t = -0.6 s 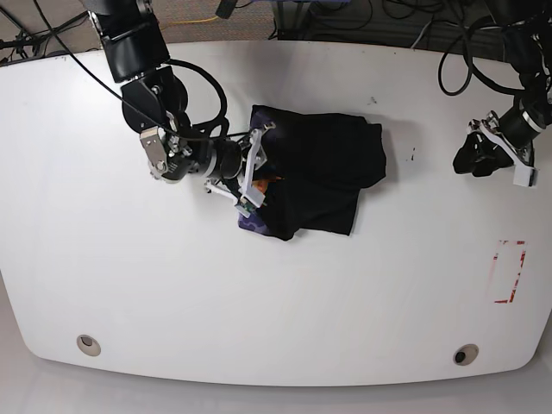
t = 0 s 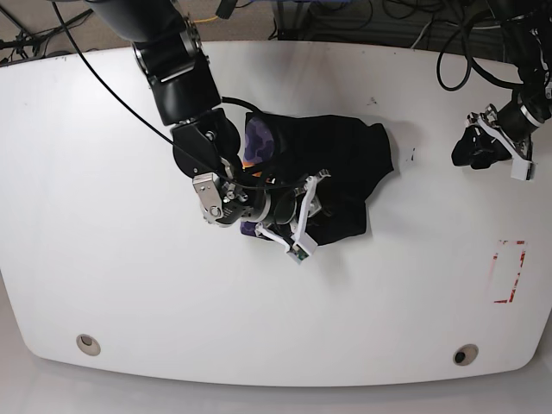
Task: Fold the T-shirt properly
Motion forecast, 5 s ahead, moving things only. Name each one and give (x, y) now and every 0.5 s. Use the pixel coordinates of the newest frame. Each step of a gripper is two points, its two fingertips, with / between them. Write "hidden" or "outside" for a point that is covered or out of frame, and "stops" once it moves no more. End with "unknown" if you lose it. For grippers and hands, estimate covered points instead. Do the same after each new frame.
black T-shirt with sun print: (314, 175) (312, 177) (309, 179) (307, 181) (331, 179) (367, 174) (384, 174) (387, 177) (441, 173) (512, 147) (528, 139)
robot's left gripper: (475, 175)/(459, 171) (437, 185)/(419, 174) (372, 191)/(354, 176) (350, 173)/(333, 158) (387, 201)/(371, 185) (393, 231)/(377, 213) (389, 223)/(367, 214) (396, 185)/(374, 183) (445, 185)/(426, 180) (539, 158)/(521, 152) (550, 197)/(532, 189)
robot's right gripper: (337, 216)/(327, 223) (317, 243)/(307, 249) (267, 232)/(257, 239) (245, 228)/(235, 234) (260, 173)/(250, 180) (328, 122)/(318, 131) (320, 141)/(310, 150) (255, 165)/(243, 171) (214, 175)/(203, 179) (214, 176)/(203, 181) (209, 176)/(197, 181)

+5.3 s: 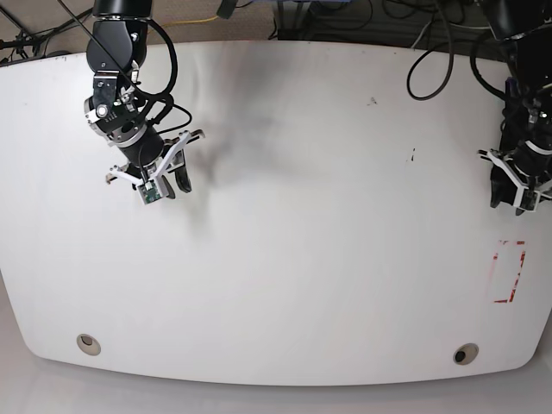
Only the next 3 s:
robot's left gripper: (518, 216)/(497, 209) (459, 183)/(436, 177) (436, 68)/(413, 61) outside outside (385, 6)/(371, 4) (387, 10)/(373, 9)
robot's right gripper: (188, 191)/(175, 196) (174, 163)/(161, 168) (177, 68)/(164, 72) outside outside (207, 1)/(198, 1) (206, 8)/(196, 8)

